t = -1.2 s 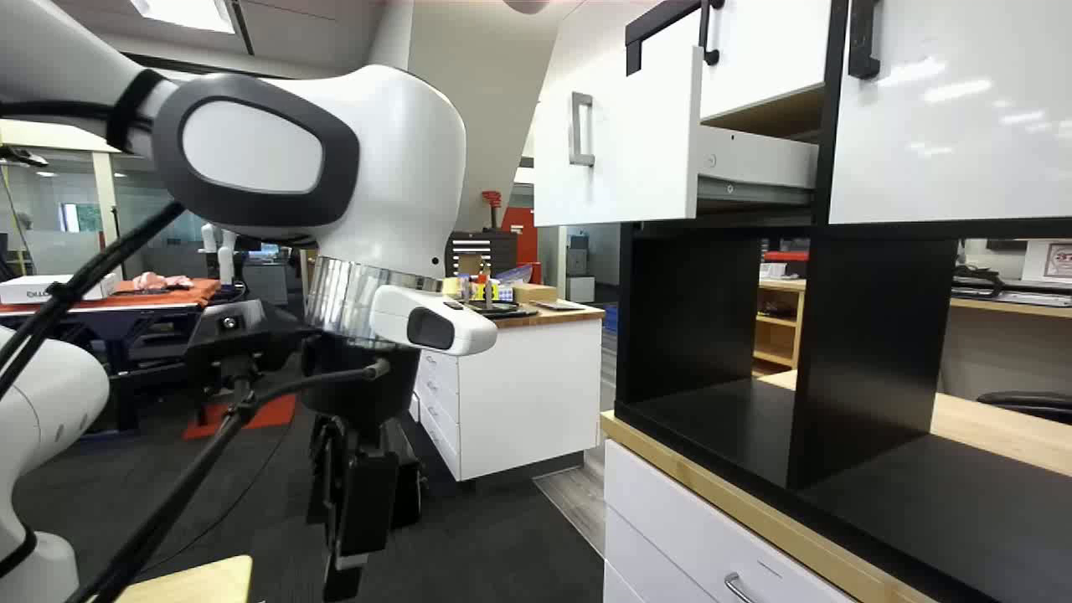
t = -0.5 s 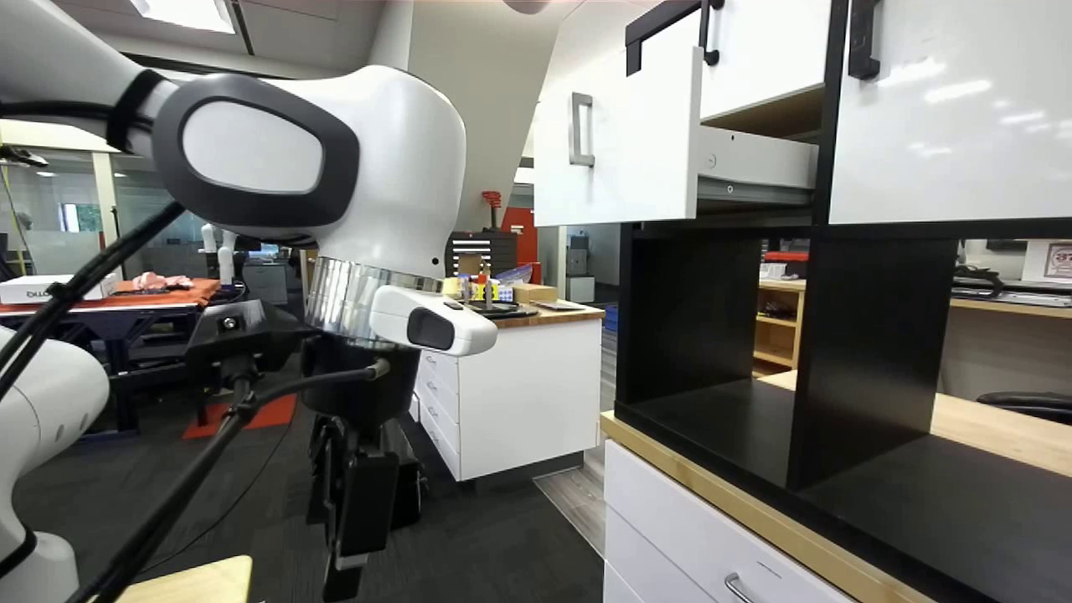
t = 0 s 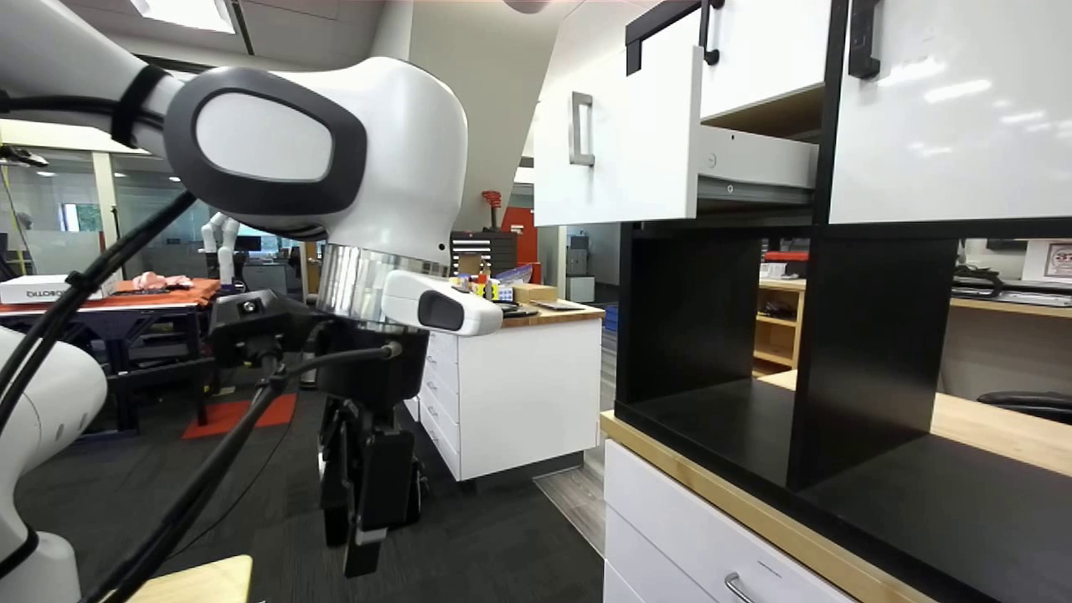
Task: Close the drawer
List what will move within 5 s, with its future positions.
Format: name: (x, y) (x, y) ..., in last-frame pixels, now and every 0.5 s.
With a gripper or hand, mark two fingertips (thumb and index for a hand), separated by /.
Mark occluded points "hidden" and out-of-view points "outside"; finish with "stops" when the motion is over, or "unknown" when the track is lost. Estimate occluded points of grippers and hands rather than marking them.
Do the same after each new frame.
gripper: (360, 568)/(335, 508) (425, 467)/(389, 431) (463, 371)/(428, 351) (480, 293)/(448, 285) (498, 228)/(468, 232) (537, 208)/(504, 215) (562, 201)/(526, 213) (572, 195)/(534, 208) (571, 195)/(534, 208) (577, 147)/(539, 168) (611, 121)/(570, 145)

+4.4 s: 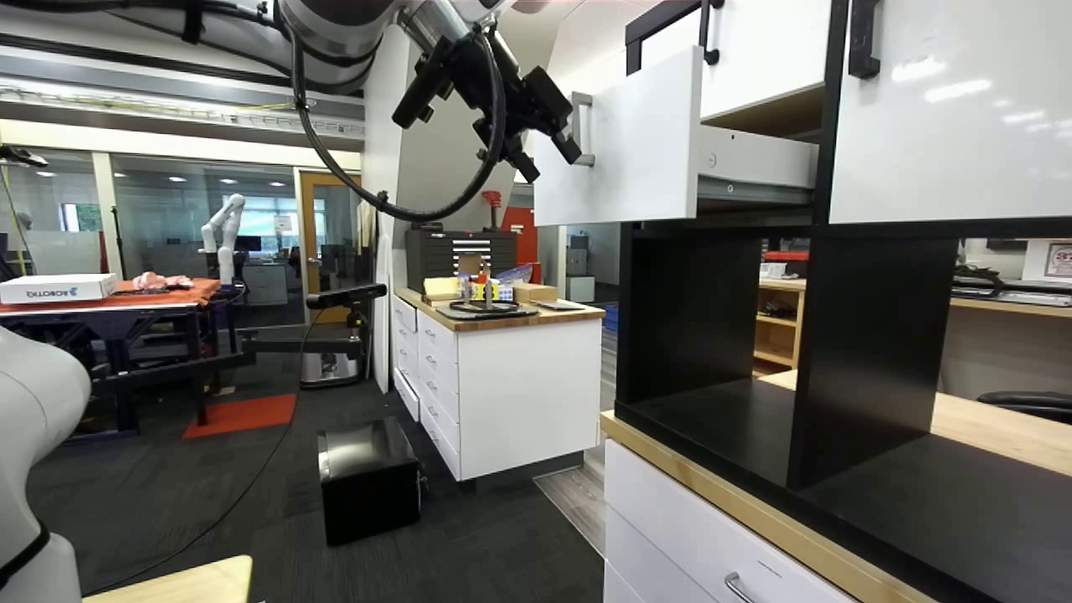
white drawer with silver handle: (660, 151) (663, 151) (669, 151) (672, 152) (672, 152) (679, 153) (692, 155) (706, 158) (718, 160) (729, 162) (730, 162)
person's hand: outside outside outside outside (251, 334)/(247, 343) (350, 322)/(347, 329) (423, 280)/(425, 285) (448, 263)/(450, 268) (456, 261)/(460, 266) (462, 260)/(466, 265) (473, 260)/(478, 265)
gripper: (575, 161)/(537, 180) (600, 120)/(561, 144) (634, 133)/(599, 150) (612, 118)/(599, 125) (602, 113)/(595, 117) (616, 113)/(609, 117) (640, 117)/(634, 120) (668, 120)/(661, 123) (690, 125)/(683, 128) (710, 130)/(702, 132) (720, 124)/(701, 131)

